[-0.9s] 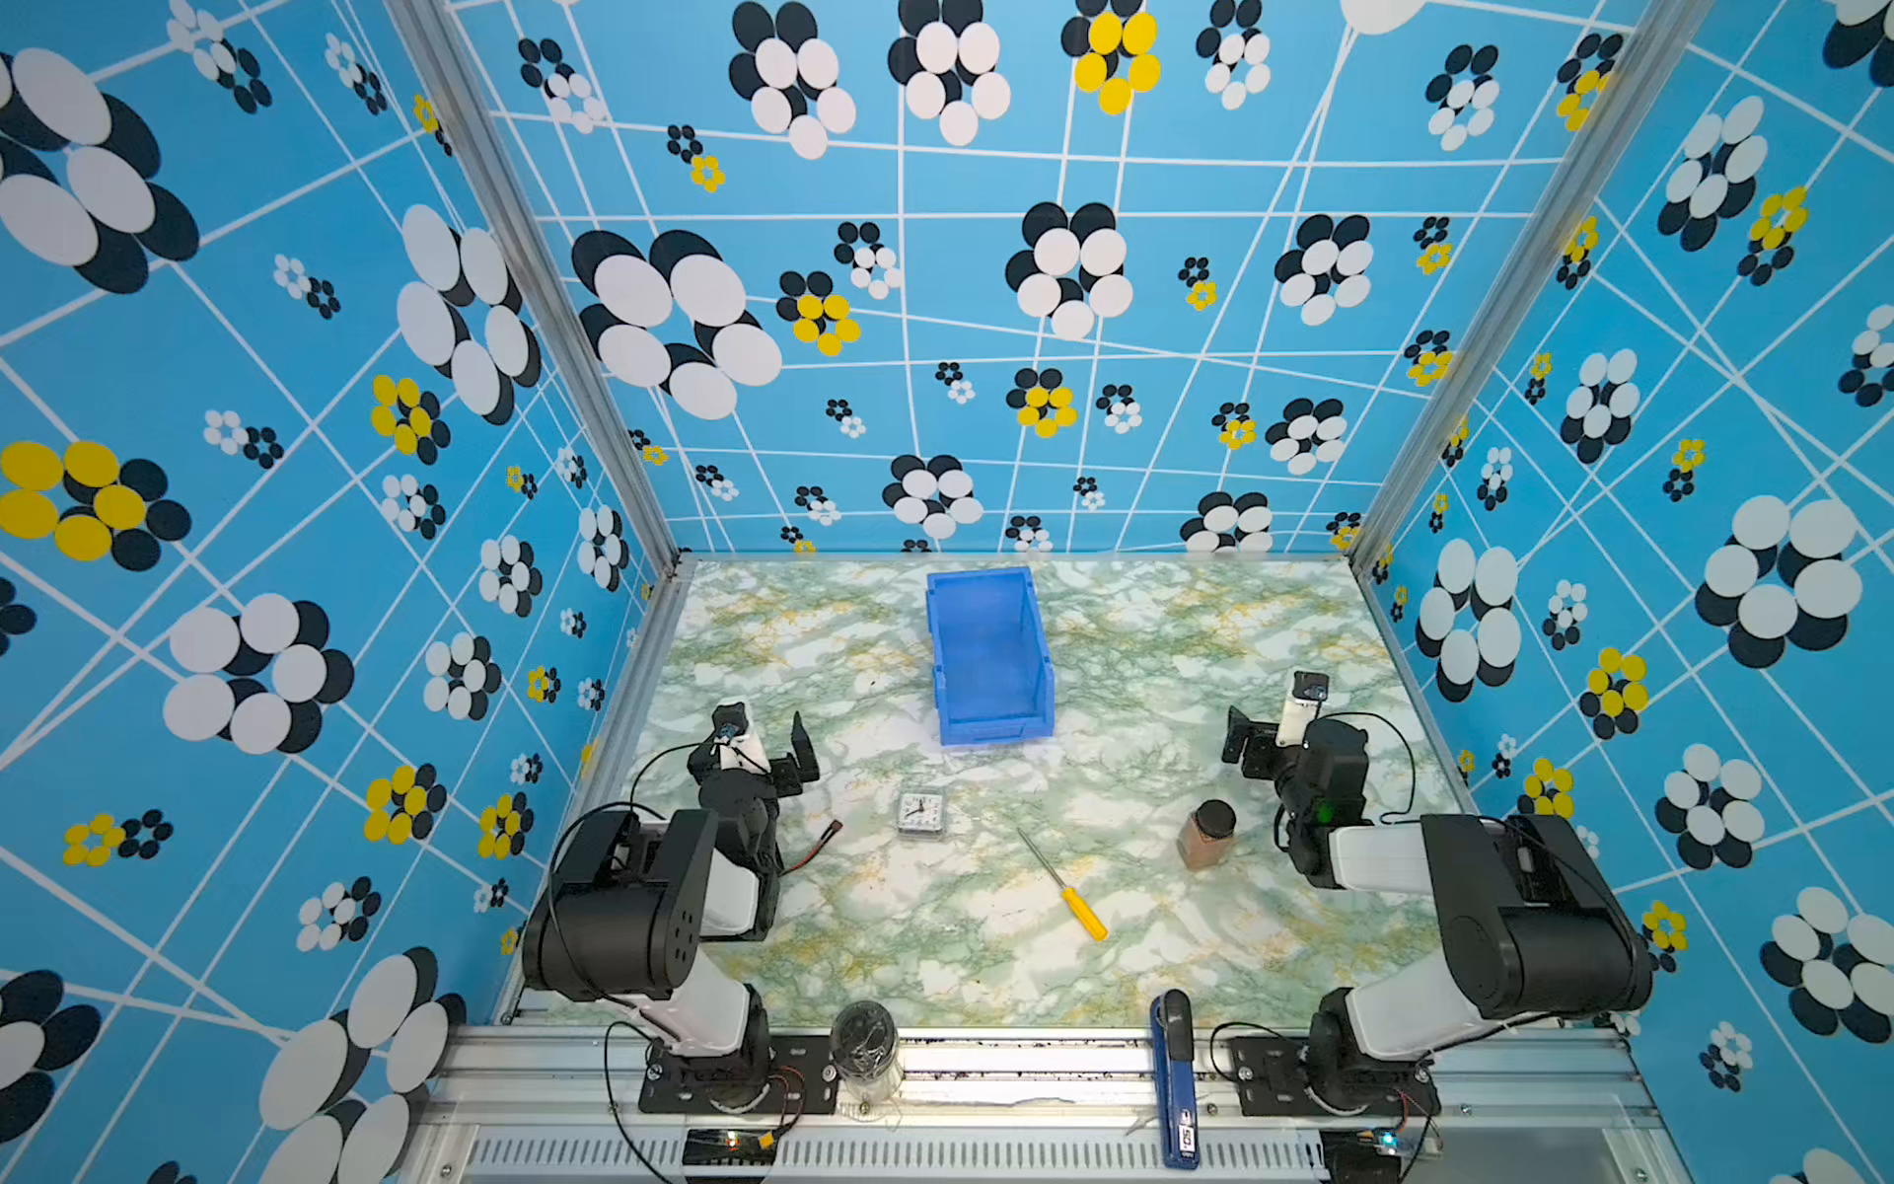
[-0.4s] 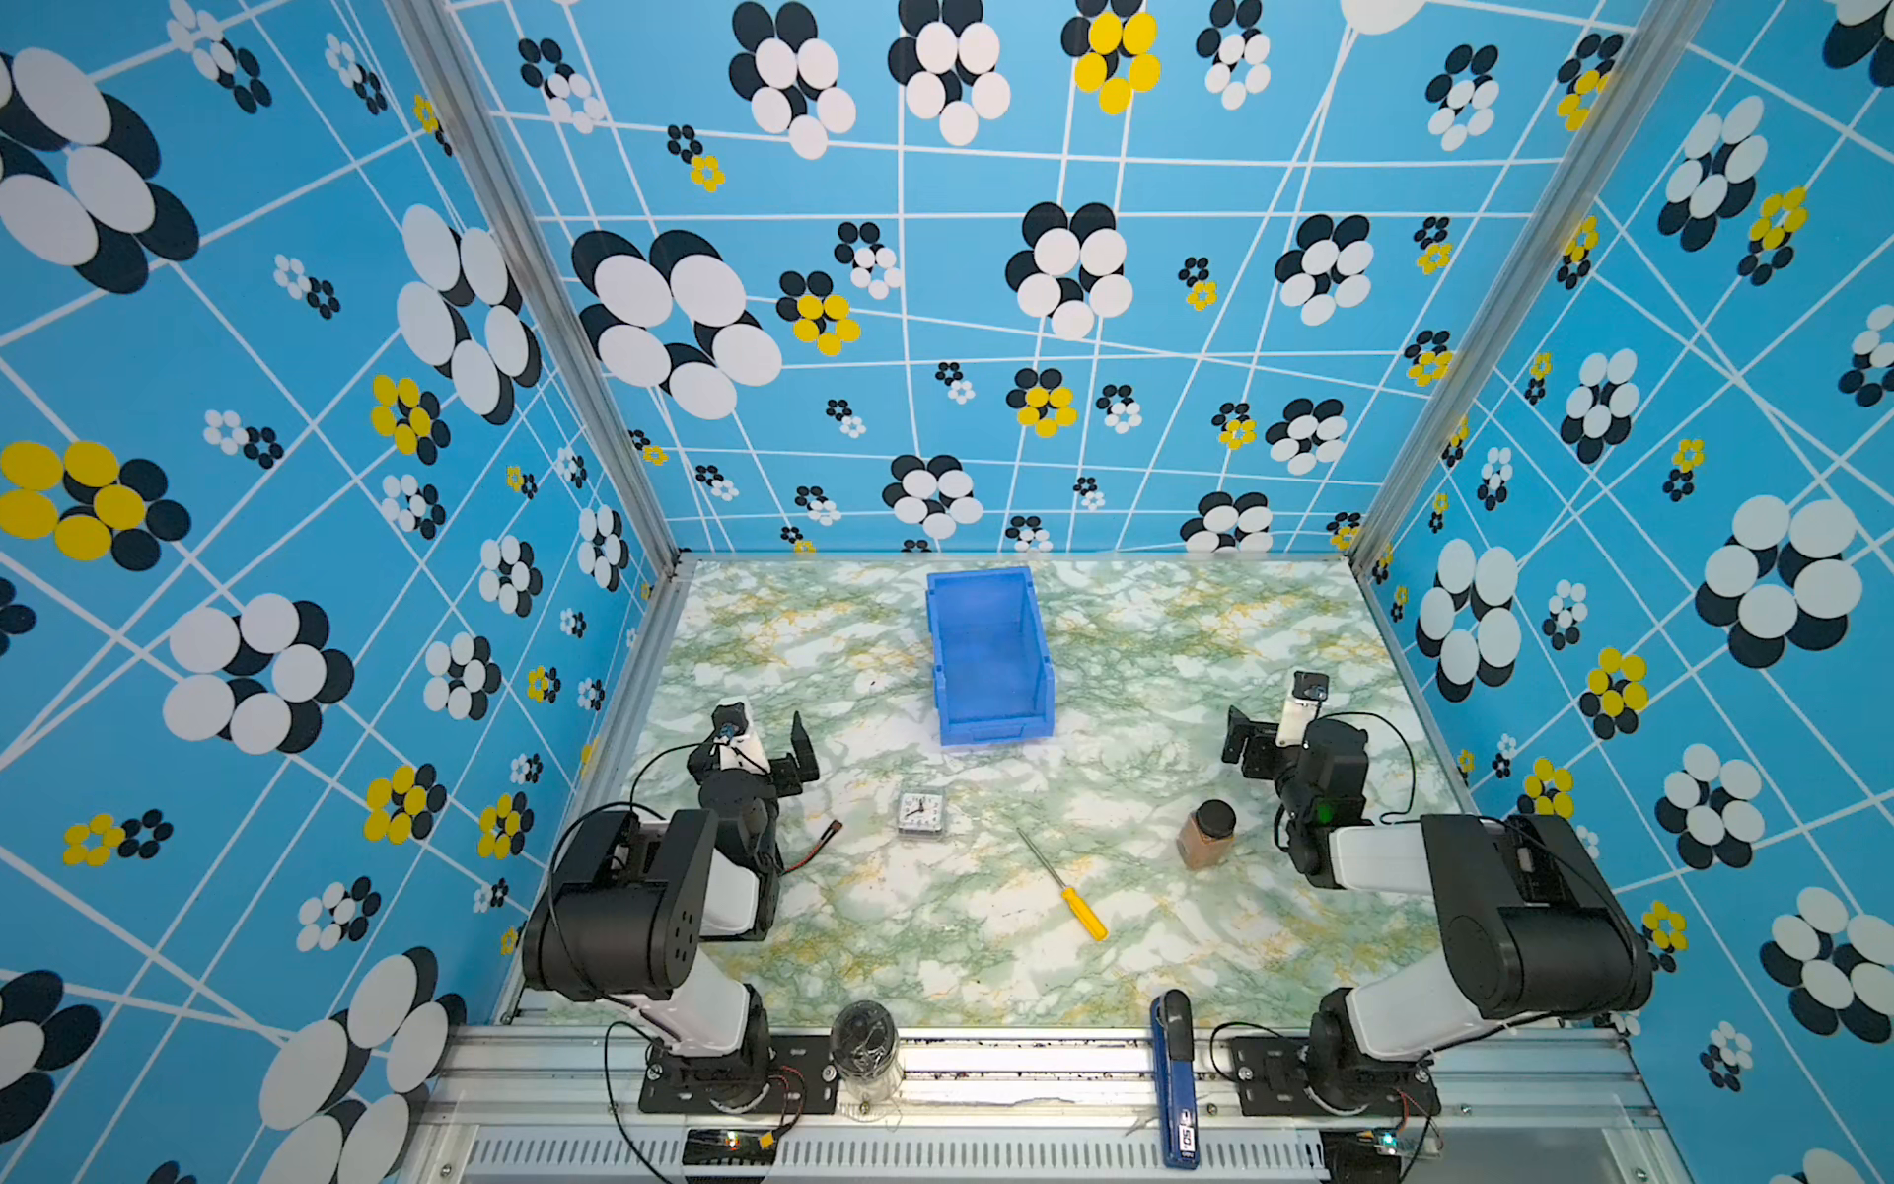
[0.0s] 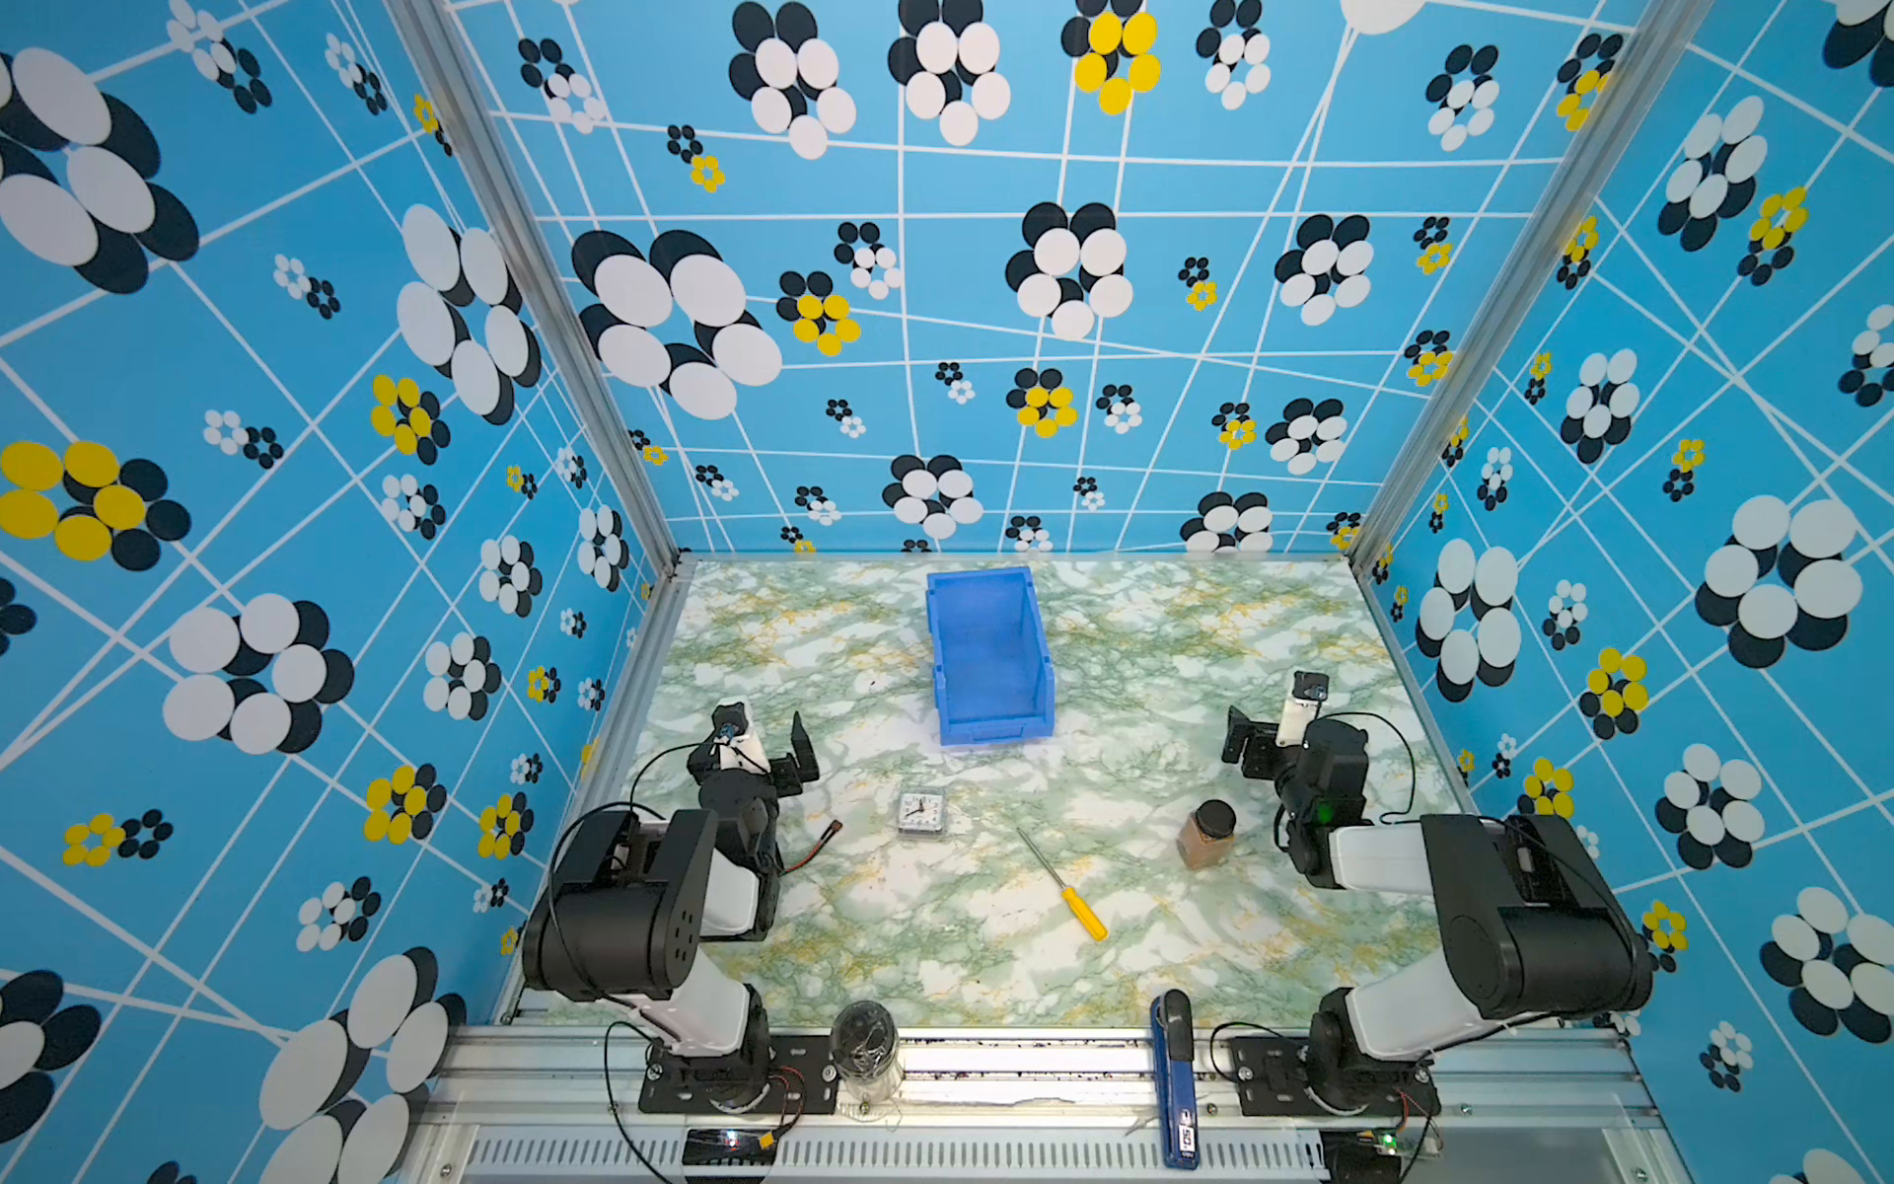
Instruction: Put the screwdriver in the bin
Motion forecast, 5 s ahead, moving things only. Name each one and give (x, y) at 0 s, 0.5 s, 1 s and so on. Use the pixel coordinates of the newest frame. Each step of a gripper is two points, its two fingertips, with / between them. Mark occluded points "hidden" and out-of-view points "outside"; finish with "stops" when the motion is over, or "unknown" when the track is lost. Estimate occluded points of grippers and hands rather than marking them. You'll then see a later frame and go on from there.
left gripper: (799, 710)/(808, 746) (811, 708)/(818, 745) (826, 680)/(826, 713) (834, 672)/(826, 713) (881, 703)/(857, 741) (905, 725)/(877, 759) (917, 734)/(885, 767) (920, 734)/(887, 767) (920, 736)/(888, 769) (910, 733)/(882, 768) (908, 746)/(878, 781)
right gripper: (1228, 740)/(1234, 707) (1234, 726)/(1243, 692) (1258, 667)/(1276, 625) (1166, 767)/(1154, 728) (1094, 930)/(1078, 886) (1080, 932)/(1092, 907) (1074, 930)/(1098, 915) (1076, 927)/(1096, 915) (1077, 926)/(1093, 915) (1057, 900)/(1072, 888) (1036, 797)/(1051, 789)

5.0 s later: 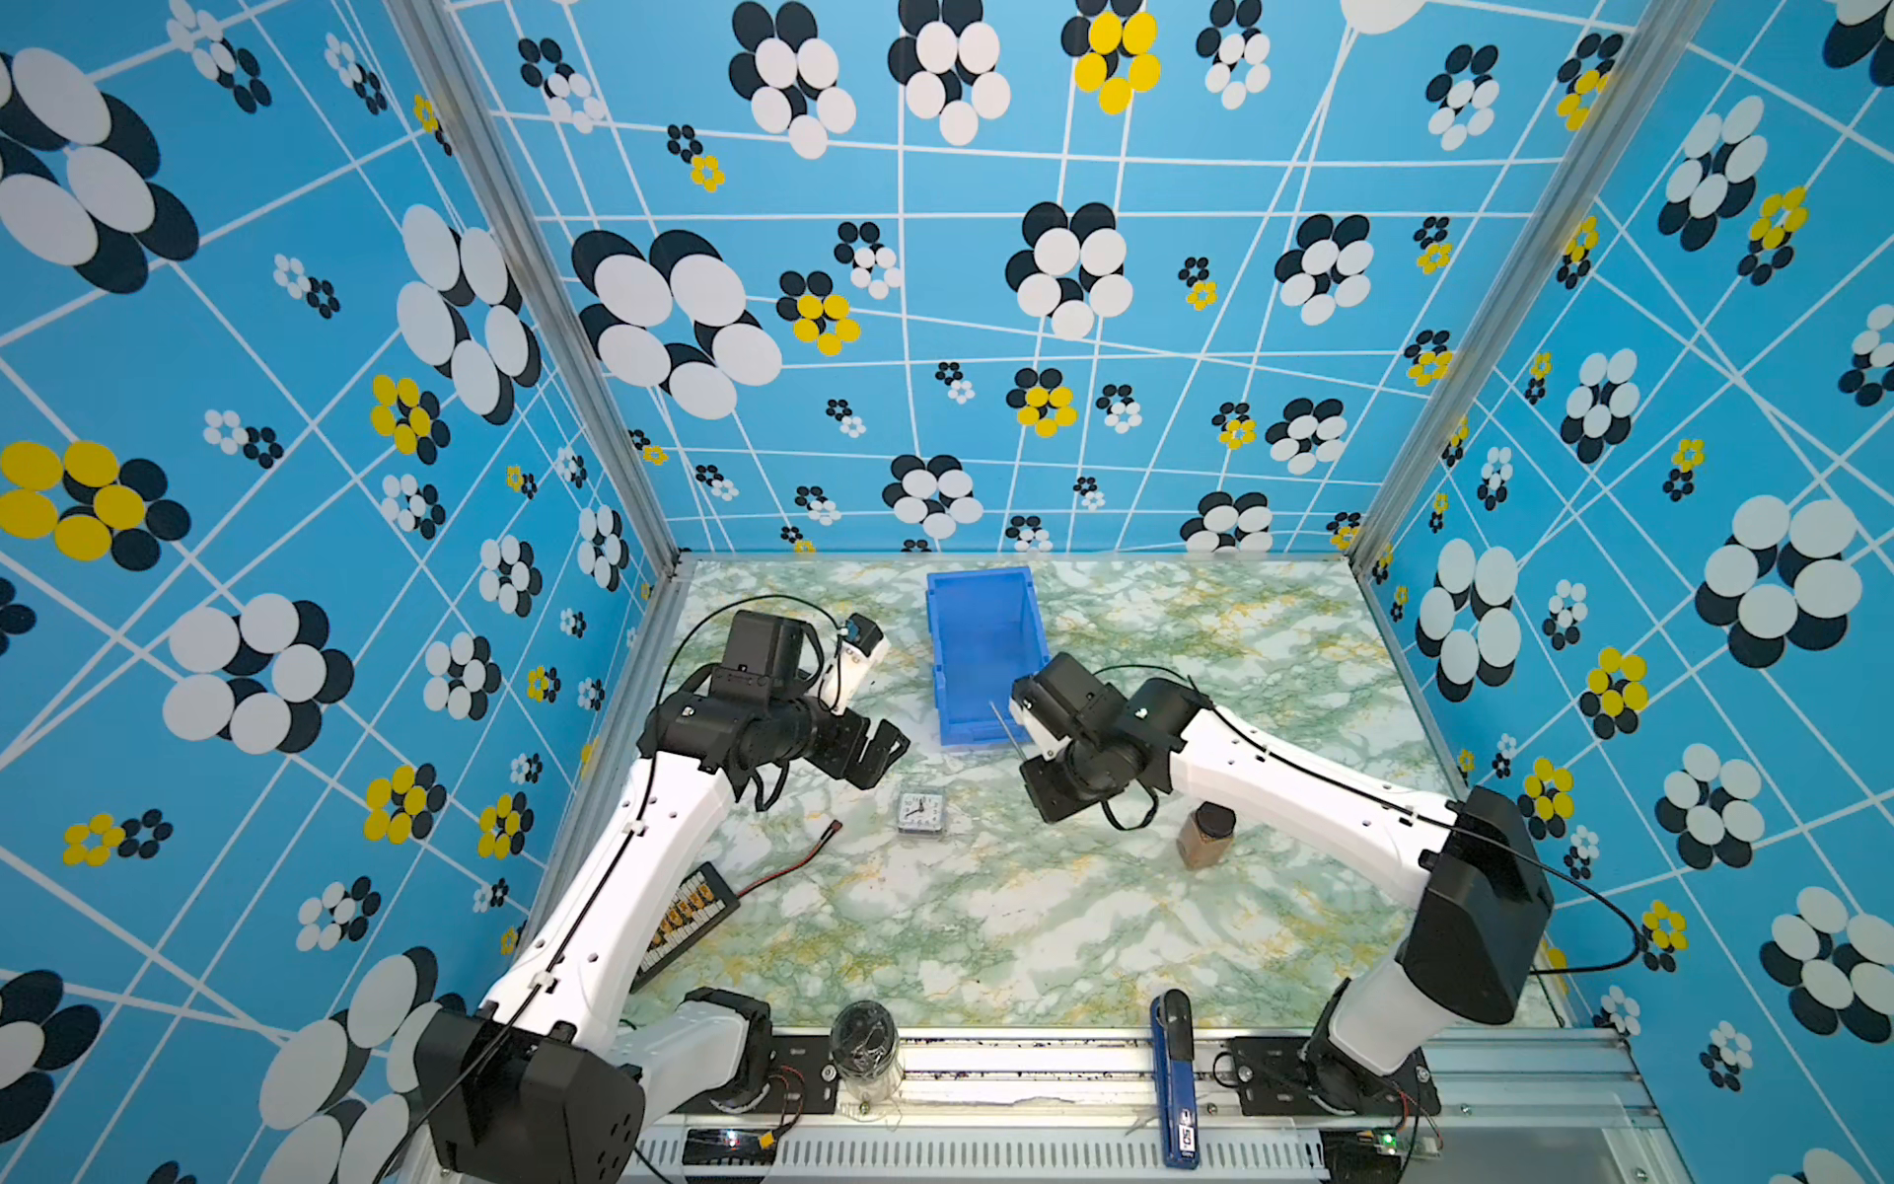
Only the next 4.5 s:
left gripper: (909, 743)/(879, 778) (906, 787)/(870, 820) (912, 793)/(873, 826) (914, 787)/(879, 820) (912, 770)/(881, 805) (873, 727)/(855, 765) (826, 693)/(822, 736) (811, 707)/(814, 749) stops
right gripper: (1039, 805)/(1054, 796) (1000, 687)/(1015, 681) (974, 675)/(988, 669) (977, 696)/(994, 690) (968, 691)/(999, 685) (1000, 653)/(1014, 630) (1110, 642)/(1110, 601) (1246, 693)/(1261, 648) (1250, 733)/(1263, 693) (1239, 749)/(1249, 712)

